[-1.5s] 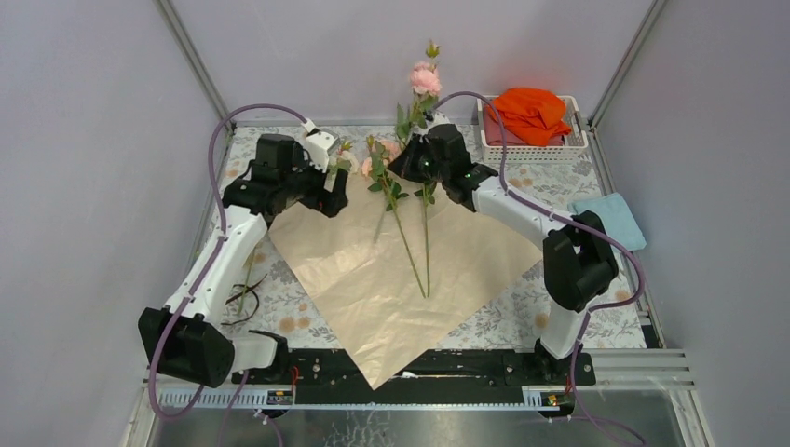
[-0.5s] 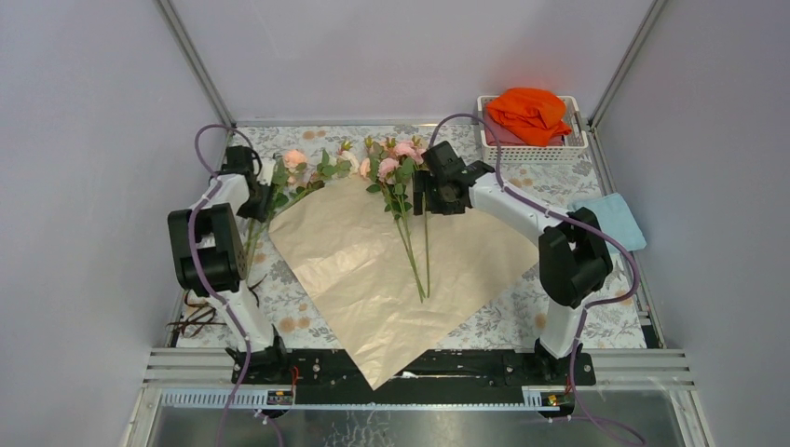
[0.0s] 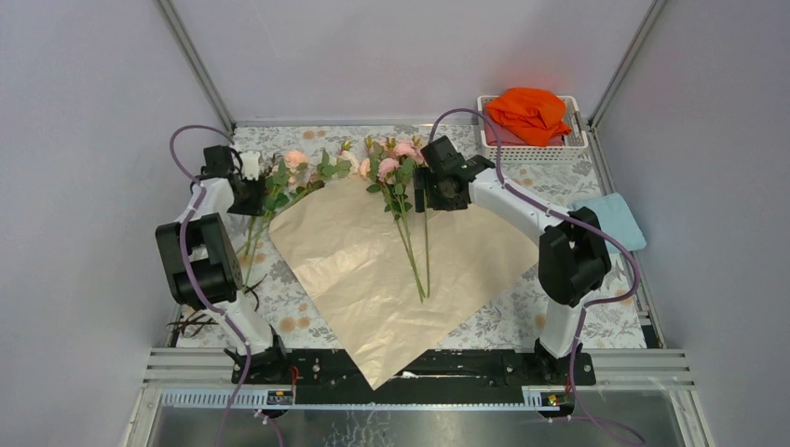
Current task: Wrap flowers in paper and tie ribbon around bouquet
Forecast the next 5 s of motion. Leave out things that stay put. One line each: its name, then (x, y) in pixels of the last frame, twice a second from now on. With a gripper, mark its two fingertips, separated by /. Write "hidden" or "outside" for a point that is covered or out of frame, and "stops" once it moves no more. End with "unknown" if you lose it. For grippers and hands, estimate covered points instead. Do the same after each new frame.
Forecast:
peach rose stem: (270, 219) (253, 201) (237, 183) (276, 147) (312, 136) (366, 141) (429, 180) (446, 203) (453, 212) stops
rust orange rose stem: (254, 202) (254, 202) (254, 202) (254, 202) (254, 202) (254, 202) (254, 202) (252, 202) (220, 153) (255, 118) (307, 114)
white rose stem: (298, 201) (298, 201) (298, 201) (298, 201) (298, 201) (298, 201) (298, 201) (298, 201) (300, 172) (321, 206) (332, 226)
robot's left gripper: (246, 210)/(259, 212) (258, 220)/(264, 220) (244, 199)/(244, 199) (267, 141)/(267, 141) (308, 145)/(308, 145) (292, 135)/(312, 138) (230, 207)/(261, 205) (244, 209)/(251, 209) (219, 158)/(219, 158) (260, 101)/(260, 101) (313, 122)/(314, 123)
robot's right gripper: (420, 210)/(446, 208) (422, 210)/(449, 207) (423, 209)/(450, 206) (335, 200)/(359, 182) (292, 184)/(300, 177) (333, 181)/(333, 181) (414, 212)/(423, 212) (417, 210)/(435, 208) (397, 190)/(425, 181) (298, 181)/(318, 155) (294, 160)/(294, 160)

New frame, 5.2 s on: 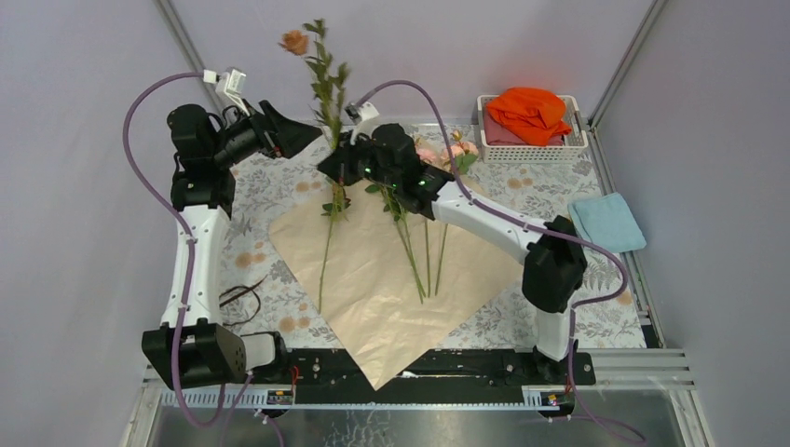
peach rose stem: (453, 212) (453, 212) (453, 212) (449, 210) (432, 201) (415, 197) (422, 207) (428, 209) stops
rust orange rose stem: (325, 120) (387, 185) (409, 207) (408, 207) (407, 207) (408, 207) (409, 207) (409, 207) (409, 207) (407, 208) (403, 210)
white rose stem: (332, 226) (334, 226) (334, 225) (334, 212) (346, 181) (385, 206) (388, 217) (385, 219) (383, 223) (381, 224) (376, 224)
robot's left gripper: (299, 124)/(319, 126) (313, 208)/(340, 206) (331, 222)/(335, 222) (332, 216)/(332, 216) (360, 172)/(360, 172) (391, 202)/(391, 202) (392, 211)/(392, 211) (376, 216)/(394, 207) (366, 216)/(389, 208) (353, 212)/(375, 207) (335, 226)/(352, 240)
robot's right gripper: (320, 166)/(320, 166) (394, 216)/(422, 212) (440, 212)/(468, 212) (444, 216)/(448, 216) (432, 191)/(432, 191) (409, 204)/(409, 204) (405, 212)/(423, 213) (424, 217)/(445, 218) (439, 229)/(439, 229) (421, 233)/(421, 233) (428, 227)/(432, 225)

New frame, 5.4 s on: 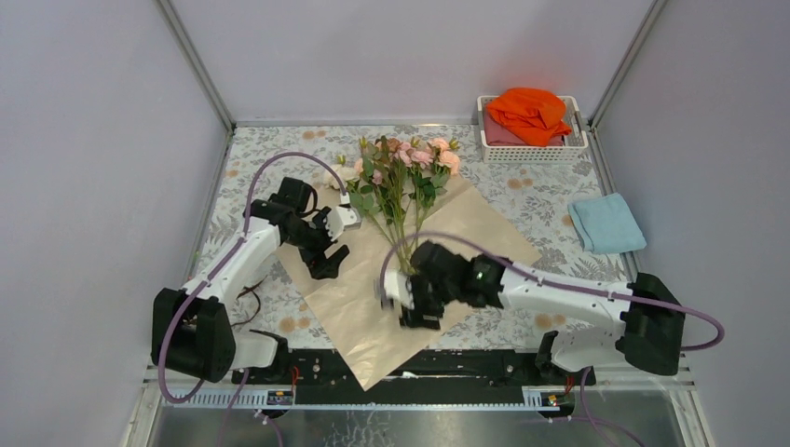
peach wrapping paper: (397, 261) (398, 256) (398, 251) (399, 245) stops
robot's left gripper: (327, 248)/(338, 275) (330, 264)/(340, 290) (330, 264)/(340, 290) (339, 258)/(346, 287) (374, 293)/(363, 328) (385, 299)/(385, 299) (386, 302)/(386, 302) (387, 307)/(387, 307) (382, 297)/(382, 297) (379, 297)/(379, 297) (373, 309)/(373, 309)
robot's right gripper: (411, 325)/(407, 299) (410, 359)/(394, 339) (396, 344)/(391, 335) (396, 313)/(396, 313) (402, 305)/(402, 305) (407, 310)/(408, 294) (421, 244)/(427, 241) (412, 270)/(414, 270) (409, 277)/(420, 272) (421, 321)/(426, 311) (402, 316)/(405, 305)

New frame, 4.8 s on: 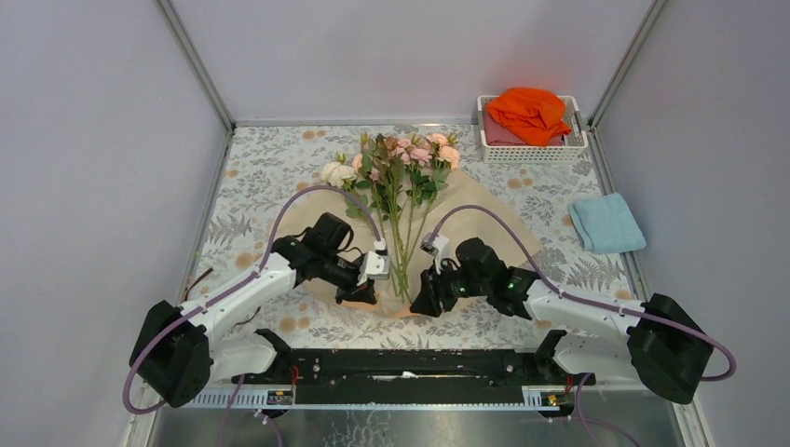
robot's left gripper: (378, 303)/(378, 303) (372, 312)/(372, 312) (375, 302)/(375, 302) (373, 293)/(373, 293) (370, 276)/(370, 276) (362, 257)/(369, 281) (355, 283)/(355, 311) (363, 298)/(363, 298) (356, 288)/(356, 288) (357, 279)/(357, 279) (359, 282)/(359, 282)
robot's right gripper: (410, 309)/(416, 301) (407, 299)/(407, 299) (440, 314)/(440, 314) (406, 320)/(420, 293) (413, 307)/(414, 306) (419, 290)/(419, 290) (419, 294)/(419, 294) (423, 293)/(423, 293) (436, 299)/(442, 296) (439, 283)/(445, 281) (451, 306)/(451, 306)

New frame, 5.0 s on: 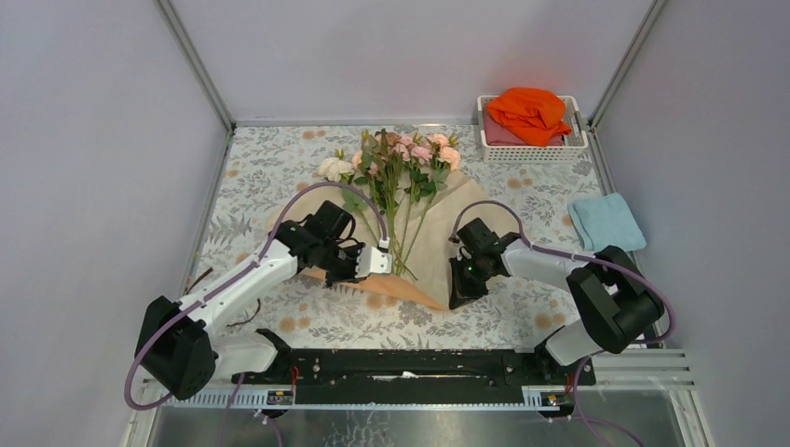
robot's left gripper: (359, 282)/(359, 282) (357, 286)/(357, 286) (355, 284)/(355, 284) (351, 268)/(354, 287) (357, 243)/(361, 254) (360, 277)/(362, 285) (360, 276)/(363, 284) (348, 269)/(351, 276) (300, 275)/(303, 283) (368, 232)/(372, 240) (400, 260)/(406, 266)
robot's right gripper: (451, 306)/(451, 306) (434, 281)/(446, 275) (418, 299)/(423, 293) (421, 276)/(421, 276) (425, 277)/(425, 277) (426, 274)/(427, 274) (405, 271)/(405, 271) (421, 291)/(421, 291) (436, 296)/(436, 296) (438, 297)/(438, 297) (447, 295)/(447, 295)

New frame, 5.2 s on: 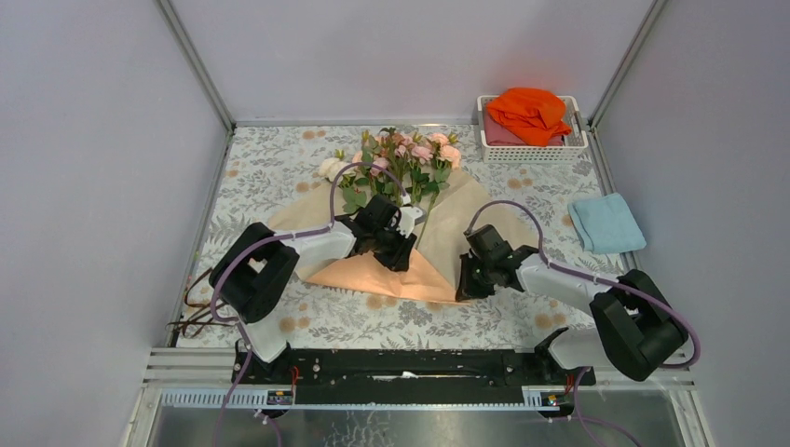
peach wrapping paper: (401, 233) (401, 233) (401, 232) (402, 231) (404, 230) (407, 228) (410, 226) (394, 221) (377, 215) (362, 210) (363, 211)
robot's left gripper: (400, 261)/(407, 267) (401, 262)/(408, 268) (401, 262)/(408, 267) (403, 262)/(409, 267) (409, 259)/(417, 265) (412, 255)/(420, 260) (412, 254)/(420, 260) (409, 251)/(418, 256) (394, 240)/(409, 246) (347, 194)/(363, 192) (368, 208)/(383, 205)
robot's right gripper: (457, 297)/(458, 297) (459, 292)/(472, 296) (429, 293)/(440, 305) (448, 292)/(449, 294) (461, 279)/(461, 279) (444, 263)/(449, 263) (444, 279)/(456, 284) (428, 261)/(428, 261) (415, 265)/(415, 265) (412, 271)/(412, 271) (412, 271)/(412, 271)

